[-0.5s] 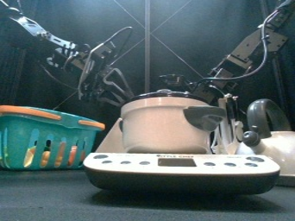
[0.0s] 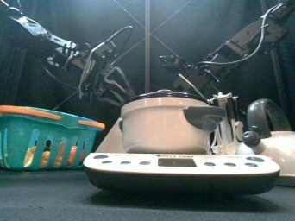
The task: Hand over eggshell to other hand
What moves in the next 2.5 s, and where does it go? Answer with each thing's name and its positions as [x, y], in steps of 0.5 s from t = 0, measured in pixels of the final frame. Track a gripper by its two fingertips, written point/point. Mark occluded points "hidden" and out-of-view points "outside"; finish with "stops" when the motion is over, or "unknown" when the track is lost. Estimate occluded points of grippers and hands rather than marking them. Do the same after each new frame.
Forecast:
left gripper: [138, 101]/[131, 111] [148, 92]/[133, 115] [157, 95]/[141, 119] [156, 98]/[143, 116] [154, 101]/[145, 114] [153, 102]/[147, 112]
right gripper: [161, 115]/[165, 119] [157, 107]/[161, 111] [156, 103]/[159, 107] stops

